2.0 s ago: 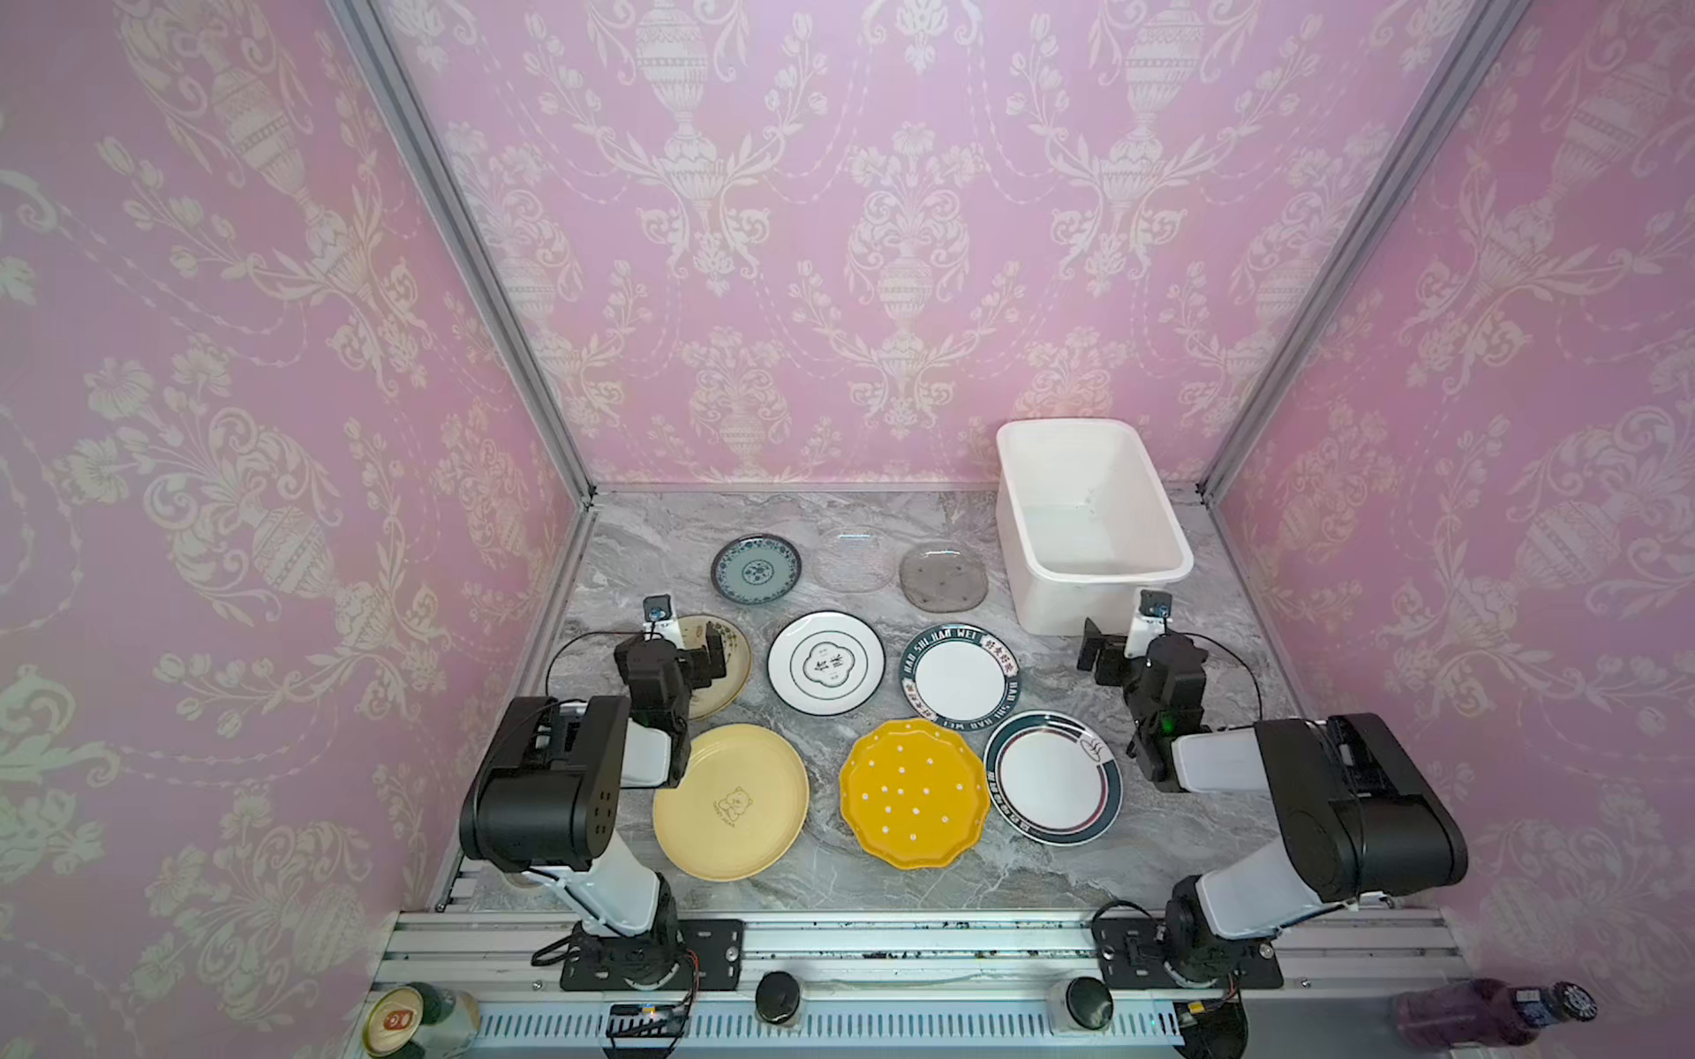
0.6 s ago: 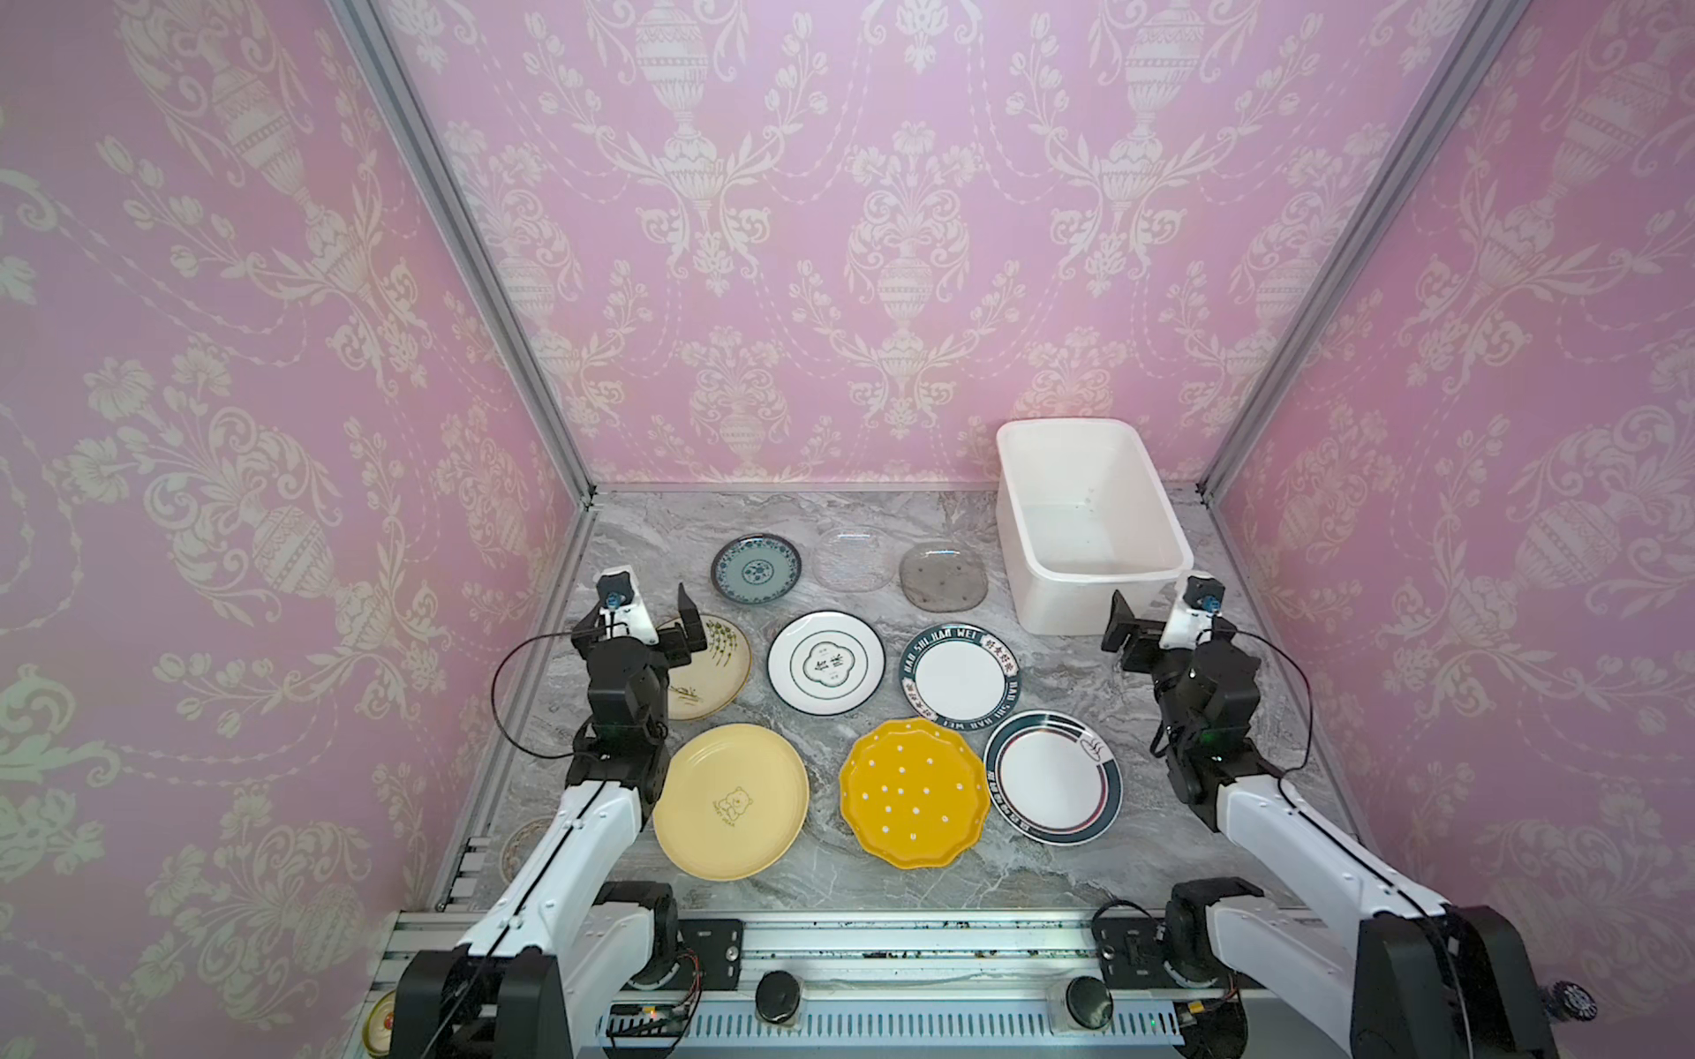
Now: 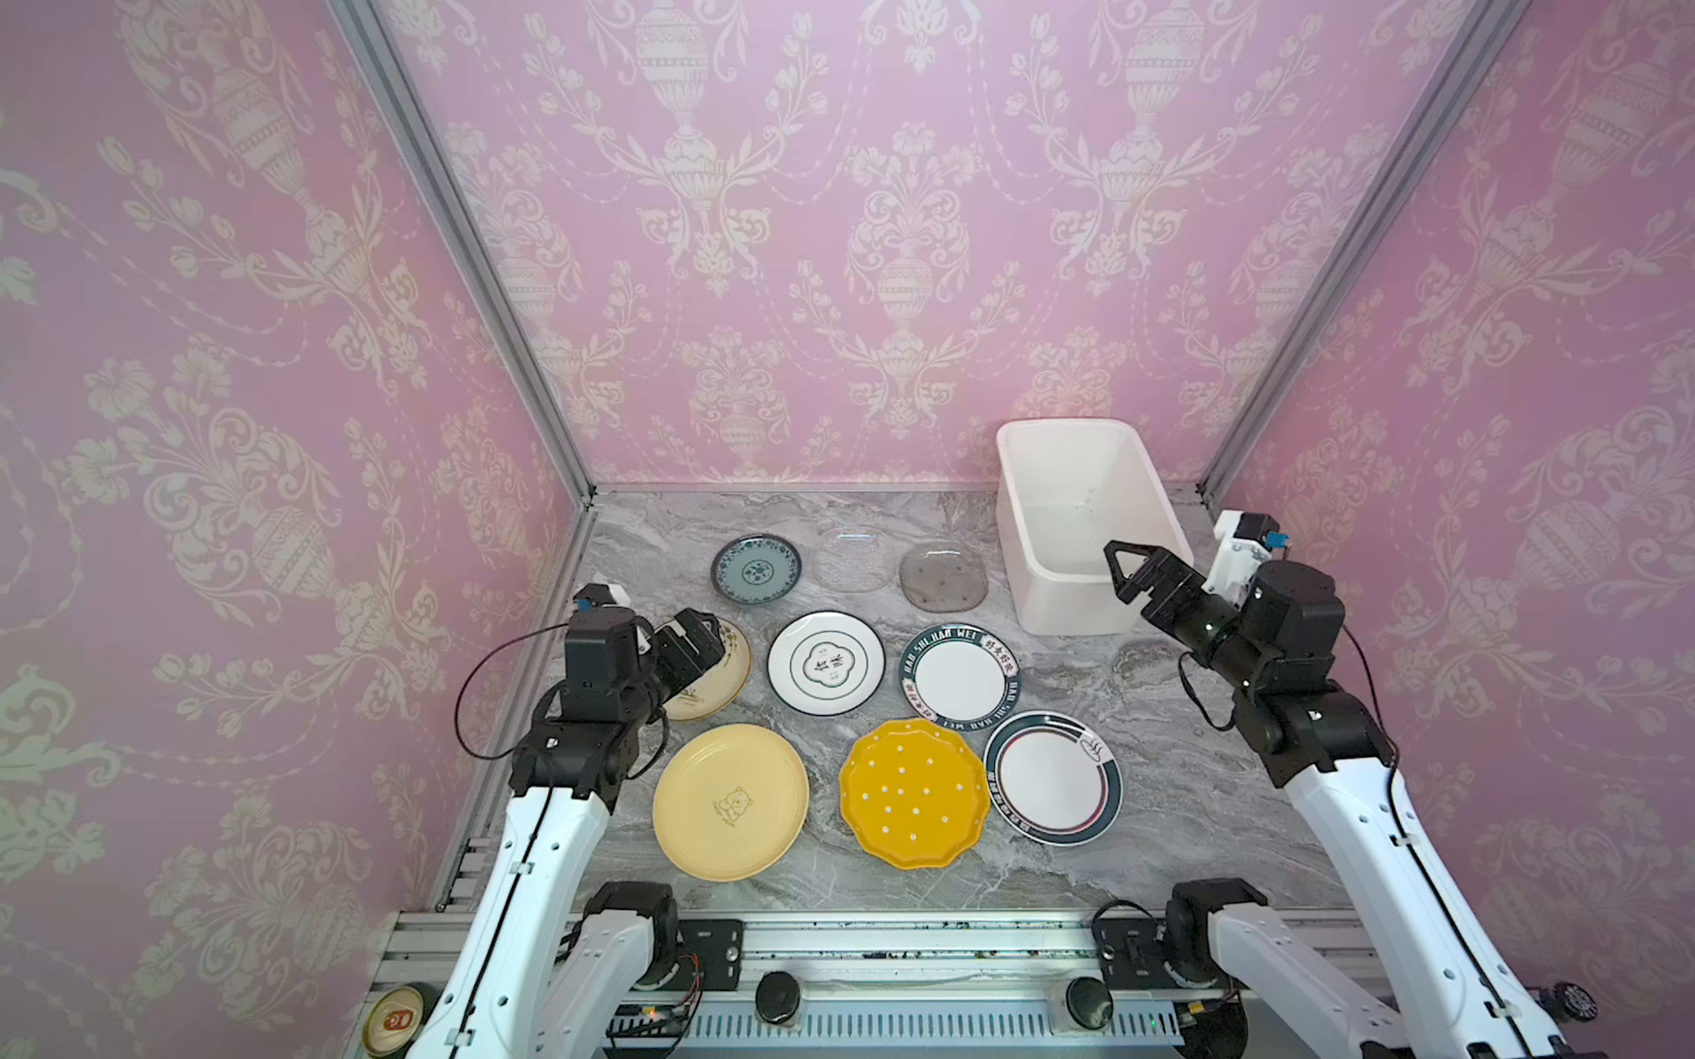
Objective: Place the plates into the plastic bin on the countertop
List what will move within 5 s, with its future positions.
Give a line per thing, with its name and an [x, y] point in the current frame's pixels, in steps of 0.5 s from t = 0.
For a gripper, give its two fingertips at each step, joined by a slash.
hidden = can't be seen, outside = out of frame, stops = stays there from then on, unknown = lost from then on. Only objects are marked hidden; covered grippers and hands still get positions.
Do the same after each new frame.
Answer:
pale yellow plate: [731, 802] [731, 802] [731, 802] [731, 802] [728, 802] [720, 805] [729, 784] [777, 711] [899, 600] [1038, 500] [1094, 490]
robot's left gripper: [661, 662]/[715, 621] [623, 754]/[684, 697] [621, 815]/[684, 760] [631, 829]/[697, 779] [658, 827]/[720, 778] [664, 824]/[725, 773] [657, 756]/[714, 701] [703, 635]/[764, 600] [738, 607]/[794, 587] [844, 555]/[903, 542] [919, 581]/[981, 578]
robot's right gripper: [1107, 546]/[1150, 576] [888, 668]/[942, 669] [784, 768]/[837, 750] [764, 782]/[811, 769] [769, 783]/[800, 776] [785, 779]/[791, 777] [797, 760]/[799, 759] [850, 694]/[852, 693] [978, 619]/[980, 620] [1099, 551]/[1100, 552] [1150, 533]/[1151, 534]

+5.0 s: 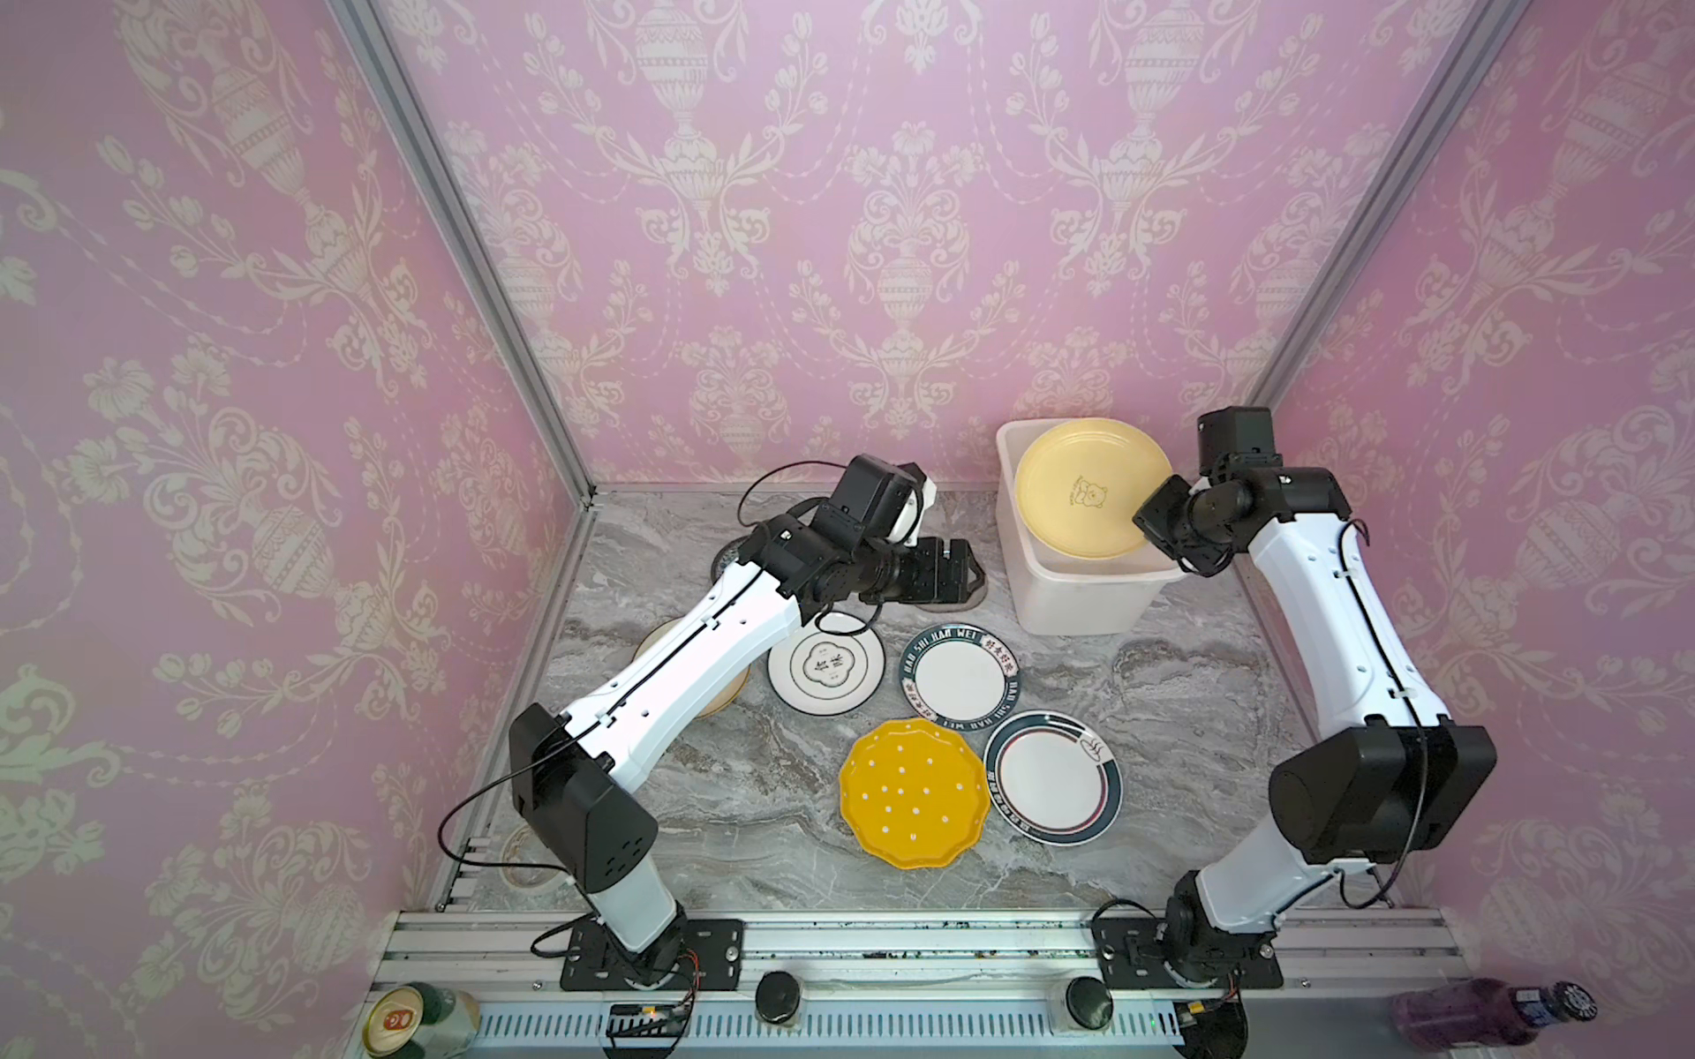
pale yellow plate: [1094, 490] [1110, 477] [1090, 498] [1075, 520] [1078, 541] [1083, 551] stops
robot's left gripper: [919, 581]/[981, 578] [925, 587]/[987, 584] [926, 596]/[988, 594] [924, 600]/[986, 598] [921, 606]/[983, 605] [920, 608]/[982, 608] [911, 609]/[978, 610] [868, 597]/[939, 602] [780, 709]/[853, 697] [792, 788]/[855, 764] [803, 799]/[860, 776]
robot's right gripper: [1150, 533]/[1151, 534] [1167, 516]/[1169, 517] [1141, 523]/[1142, 524] [1129, 536]/[1131, 536] [1121, 553]/[1123, 553] [1119, 553]/[1128, 554] [1119, 549]/[1158, 555] [1101, 497]/[1152, 509] [972, 694]/[1016, 694] [953, 763]/[999, 759] [932, 765]/[975, 755]

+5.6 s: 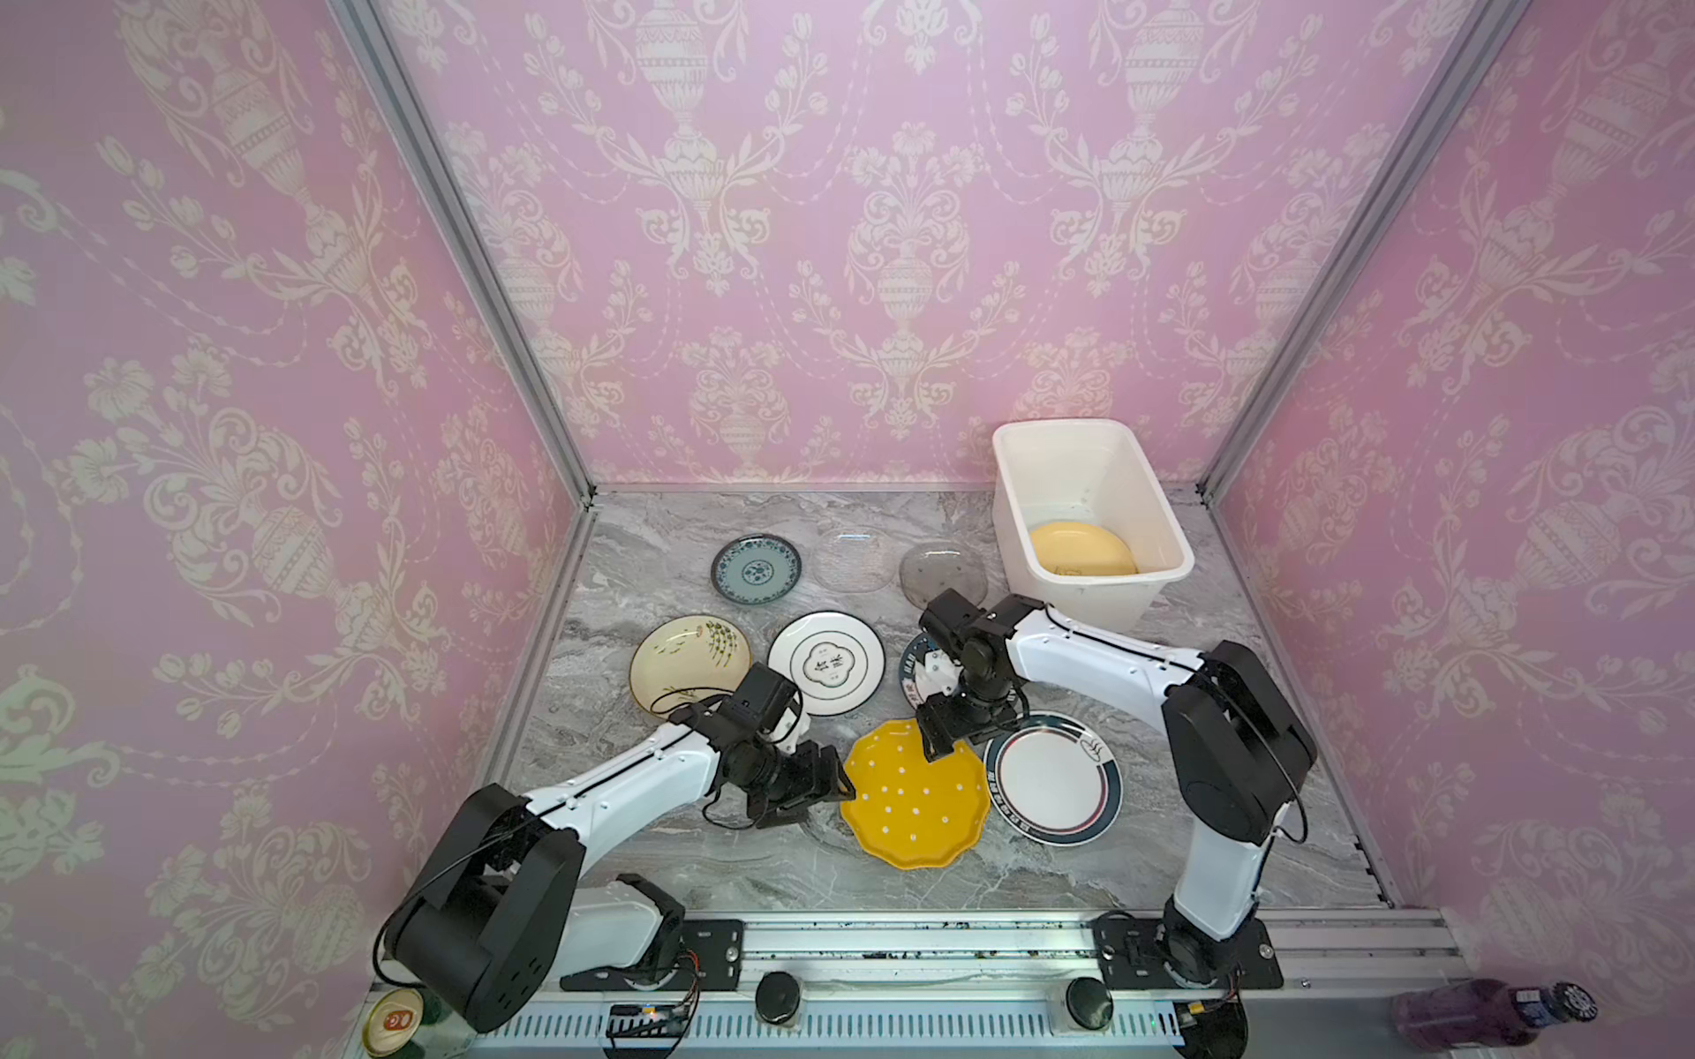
yellow polka-dot plate: [914, 792] [914, 792] [895, 807] [882, 818] [879, 810] [869, 797] [871, 804] [870, 807] [872, 811] [911, 746] [999, 589]
robot's left gripper: [807, 816]/[854, 796] [815, 814]/[851, 798] [813, 825]/[840, 812] [811, 829]/[823, 822] [811, 834]/[816, 832] [810, 845]/[814, 842] [811, 849]/[815, 846] [810, 848]/[814, 846] [810, 846]/[814, 844] [803, 756]/[848, 738] [812, 682]/[859, 668]
robot's right gripper: [928, 757]/[971, 742] [928, 770]/[968, 755] [916, 794]/[953, 780] [899, 788]/[934, 781] [891, 778]/[923, 775] [872, 738]/[897, 740] [875, 748]/[897, 749] [875, 786]/[895, 785] [883, 787]/[894, 786] [913, 743]/[924, 743] [1029, 569]/[1041, 573]

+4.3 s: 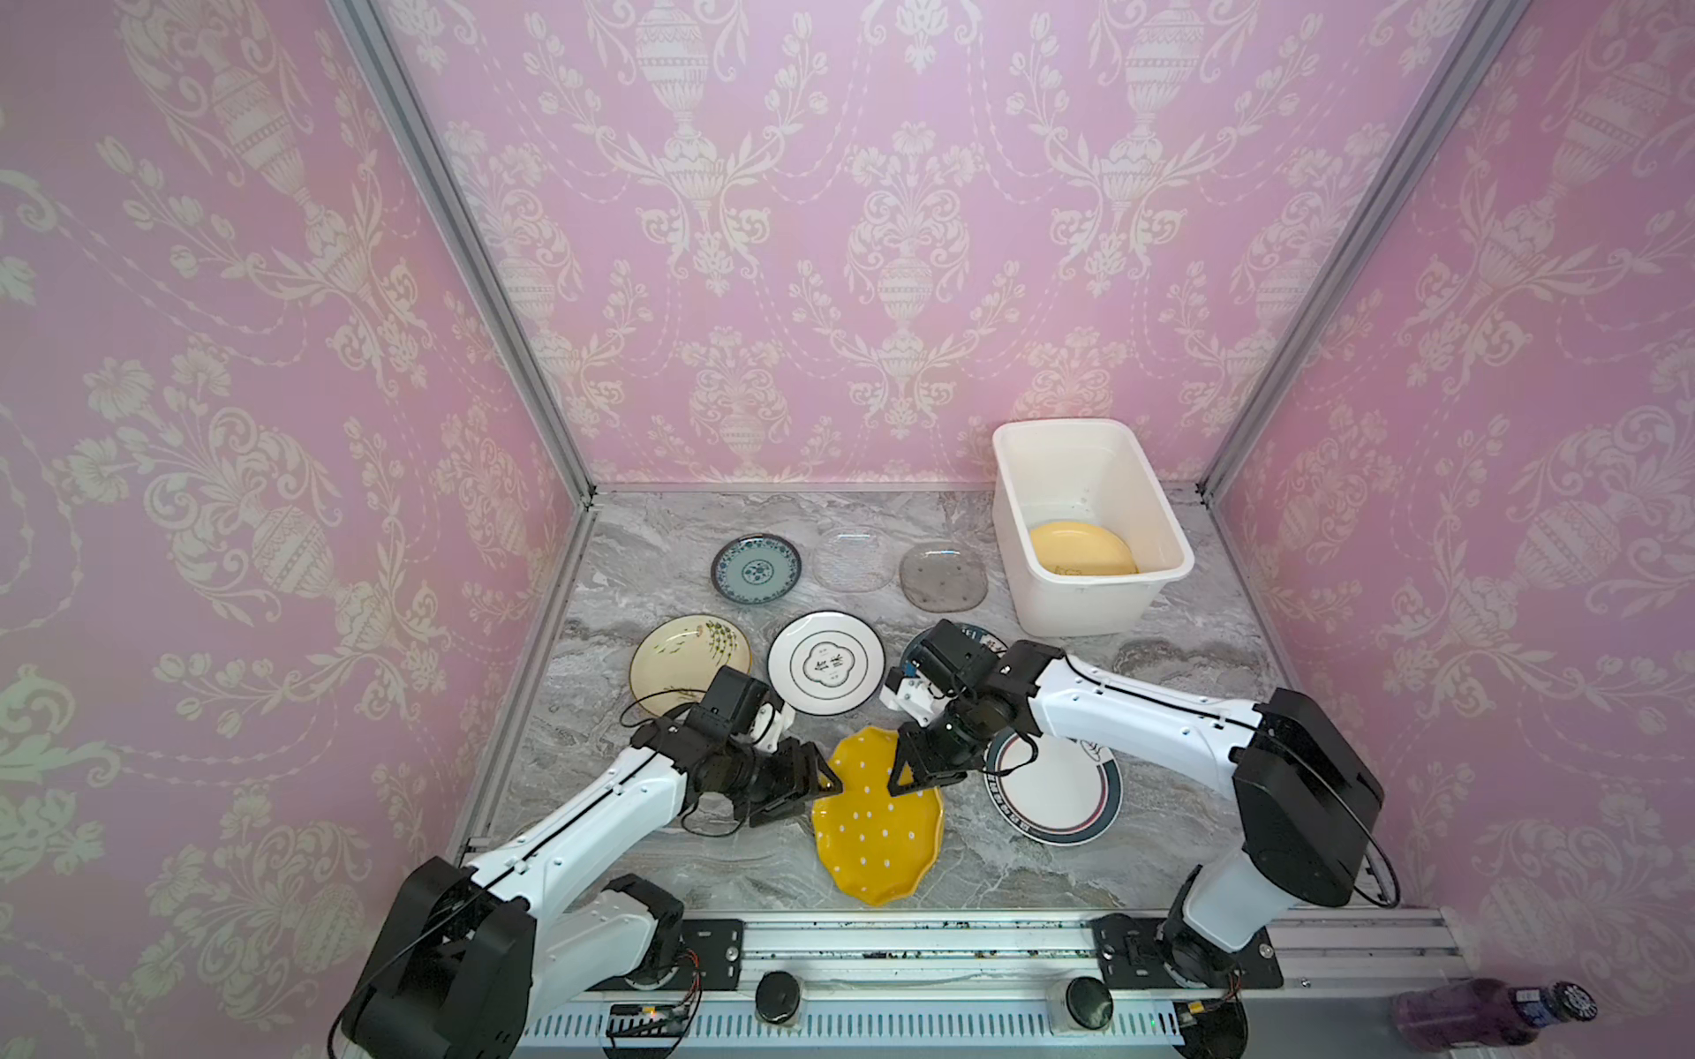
yellow polka-dot plate: [877, 815] [963, 641] [1057, 537] [1081, 514] [1082, 525] [1084, 537] [1086, 548] [1083, 551] stops
robot's left gripper: [804, 808]/[841, 789] [801, 698]/[849, 686] [820, 663]/[870, 650] [868, 609]/[923, 607] [899, 593]/[954, 590] [901, 604]/[956, 599] [901, 607]/[956, 600] [904, 614]/[958, 604] [905, 617]/[959, 605] [900, 617]/[953, 600] [874, 607]/[930, 590]
robot's right gripper: [891, 789]/[902, 788] [976, 628]/[987, 630] [1080, 530]/[1093, 536] [1106, 508]/[1118, 515] [1108, 506]/[1119, 513] [1101, 520]/[1112, 525] [1088, 553]/[1099, 557] [1090, 553]/[1112, 560] [1094, 563]/[1120, 571] [1097, 571]/[1131, 579] [1094, 577]/[1138, 585]

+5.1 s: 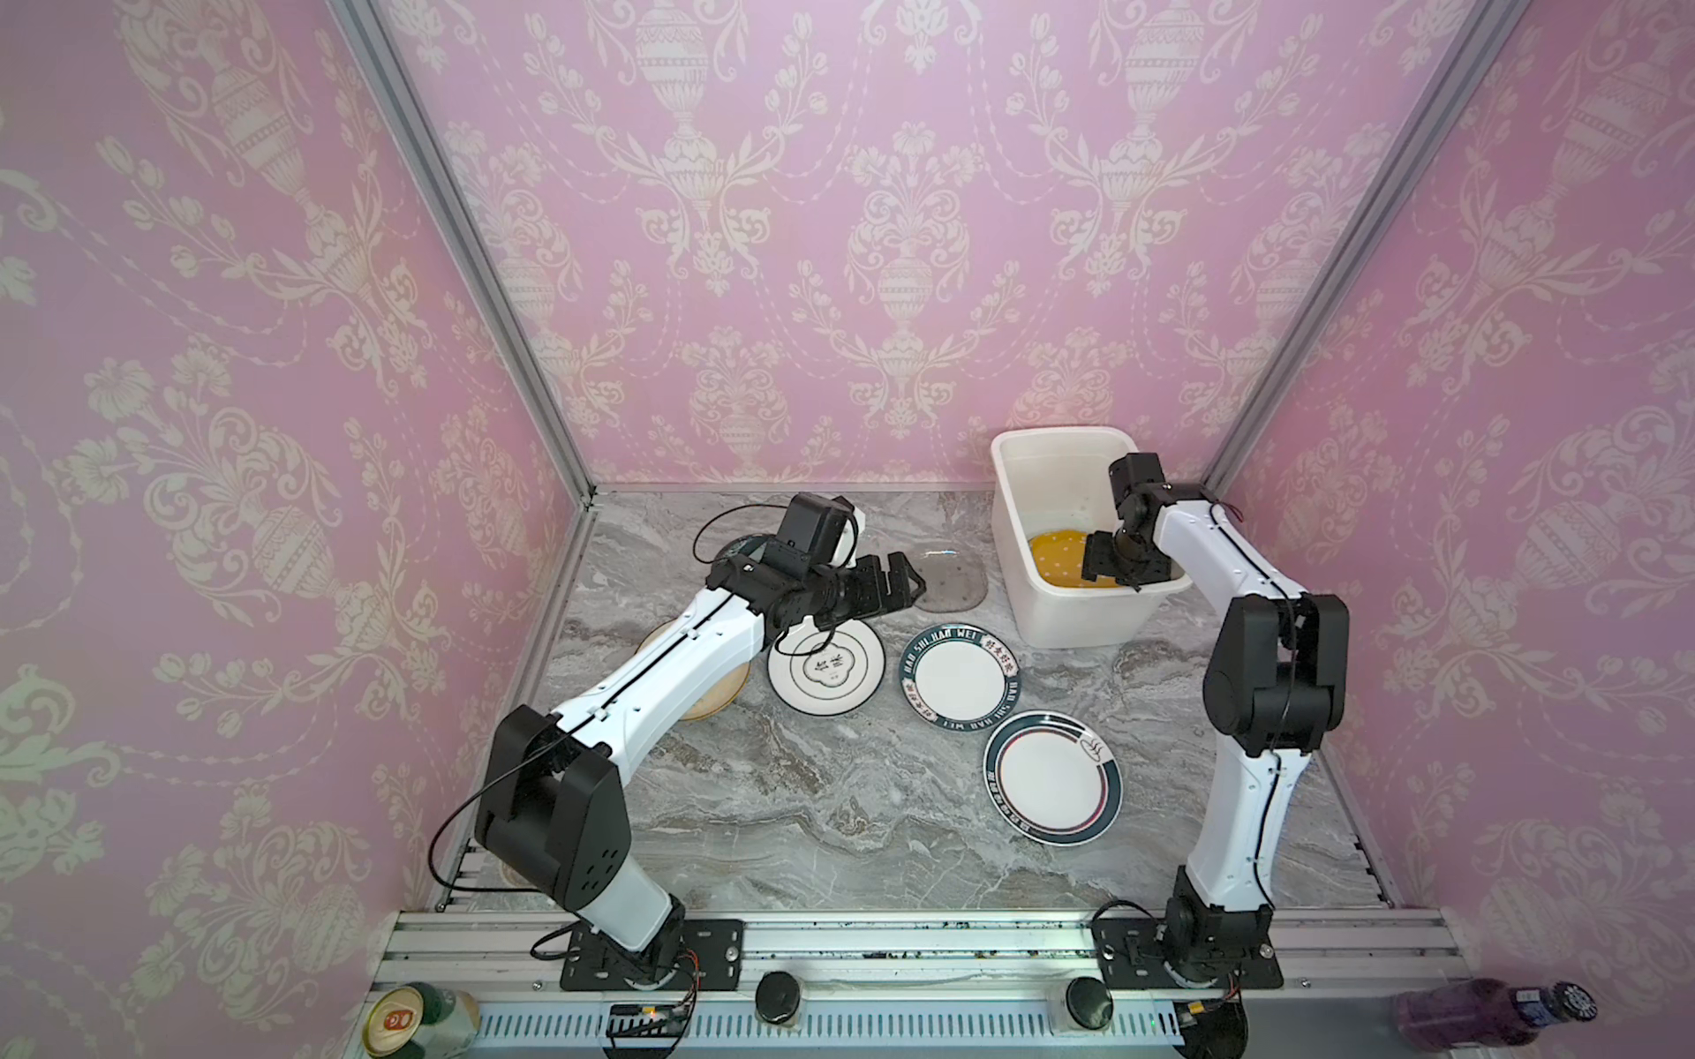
robot's left gripper: [865, 604]/[923, 587] [795, 591]/[862, 577] [766, 618]/[829, 594] [816, 699]/[860, 647] [870, 759]/[912, 700] [926, 792]/[966, 734] [965, 791]/[1004, 737] [981, 783]/[1007, 745] stops
robot's right gripper: [1094, 576]/[1140, 583] [1095, 545]/[1154, 548] [1110, 573]/[1176, 579] [1085, 712]/[1146, 727] [1080, 741]/[1136, 770] [1082, 736]/[1136, 767] [1064, 746]/[1111, 775] [1066, 742]/[1105, 766] [1069, 725]/[1096, 744] [1059, 732]/[1077, 743] [1055, 742]/[1064, 747]

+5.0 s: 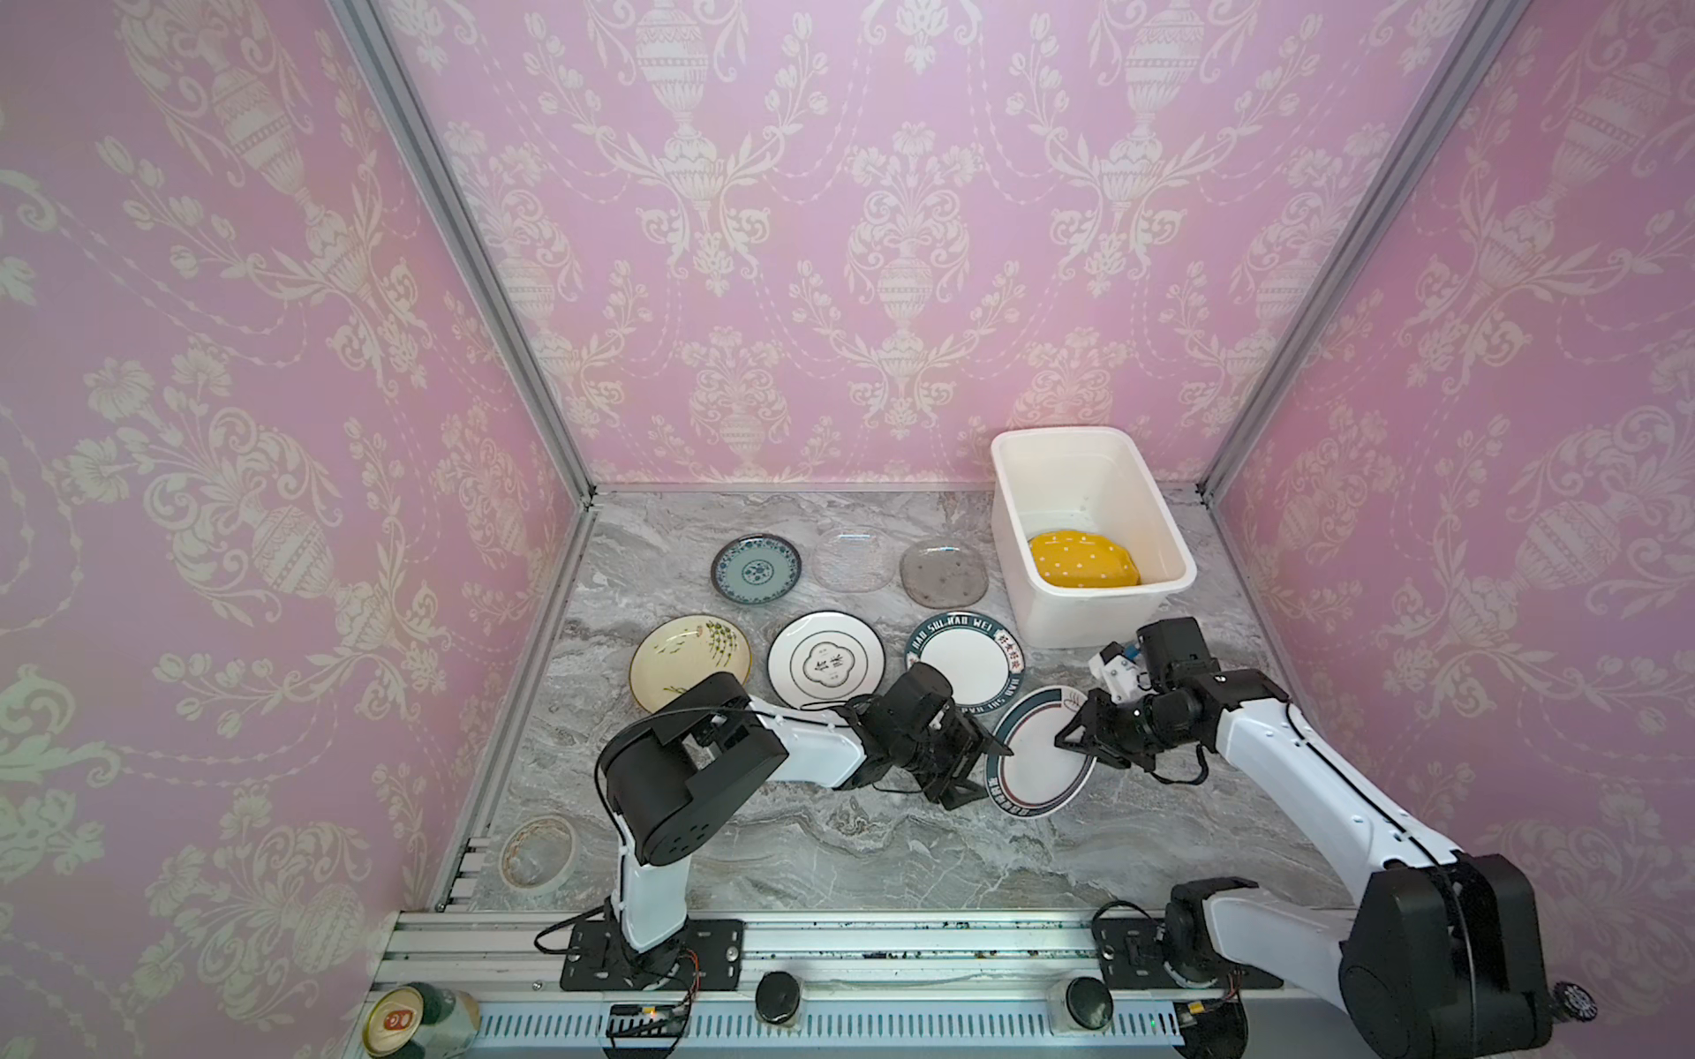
white plate with green and red rim: [1043, 749] [1054, 728] [1085, 622] [1103, 541] [1100, 510] [1088, 518] [1071, 537] [1068, 549] [1073, 552] stops
robot's left gripper: [988, 792]/[1011, 753] [997, 775]/[1023, 736] [980, 665]/[1023, 644] [913, 593]/[981, 613] [913, 586]/[977, 613] [922, 595]/[983, 621] [923, 600]/[982, 624] [925, 607]/[984, 630] stops
robot's right gripper: [1055, 742]/[1064, 747] [1075, 724]/[1080, 726] [1107, 619]/[1112, 621] [1130, 537]/[1135, 540] [1127, 503]/[1132, 506] [1109, 511]/[1115, 513] [1080, 530]/[1086, 531] [1076, 548]/[1081, 549] [1082, 552]/[1094, 553] [1087, 569]/[1105, 572] [1090, 574]/[1117, 577]

